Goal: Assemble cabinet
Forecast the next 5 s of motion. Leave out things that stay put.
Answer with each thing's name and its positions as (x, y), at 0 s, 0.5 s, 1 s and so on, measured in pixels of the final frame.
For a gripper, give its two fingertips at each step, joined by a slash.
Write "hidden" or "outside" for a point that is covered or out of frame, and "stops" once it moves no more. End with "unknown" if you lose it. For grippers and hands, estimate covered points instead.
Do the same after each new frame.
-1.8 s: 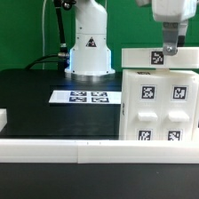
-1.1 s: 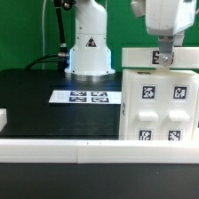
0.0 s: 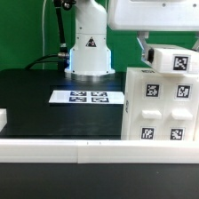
white cabinet top: (174, 59) (173, 59) (172, 58) (169, 59) (164, 61) stops
gripper: (153, 60)/(188, 61) (152, 59)/(189, 61) (155, 59)/(180, 61) (172, 63)/(177, 66) (178, 60)/(181, 64) (184, 44)/(191, 43) (176, 48)/outside (167, 46)/outside (164, 44)/outside (168, 47)/(192, 45) (162, 57)/(175, 53)

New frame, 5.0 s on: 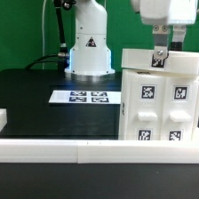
white cabinet top: (164, 62) (164, 62) (166, 62) (172, 63) (167, 63) (169, 62) (171, 63) (170, 63) (165, 64) (162, 65) (162, 65)
white cabinet body with doors: (160, 111) (161, 111) (161, 111) (164, 111) (165, 111) (166, 110) (166, 110) (165, 111) (162, 111) (160, 111) (160, 111)
gripper: (162, 57)/(175, 53) (160, 59)/(170, 56) (155, 59)/(174, 57) (151, 58)/(185, 59) (152, 58)/(187, 60) (157, 58)/(184, 60) (167, 59)/(173, 60) (173, 58)/(170, 59) (174, 52)/(176, 51) (172, 48)/(183, 45) (158, 47)/outside

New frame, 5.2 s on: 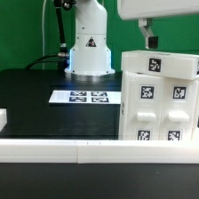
white cabinet body with doors: (160, 111) (160, 111) (160, 111) (159, 111) (159, 111) (160, 111) (161, 111) (163, 111) (164, 111) (162, 111) (160, 110)
gripper: (156, 48)/outside (152, 46)/outside (161, 51)/(190, 51) (154, 62)/(176, 61) (156, 61)/(174, 61) (151, 61)/(178, 61) (143, 60)/(180, 60) (150, 62)/(182, 61) (154, 62)/(177, 61) (162, 62)/(166, 61) (163, 62)/(161, 62)

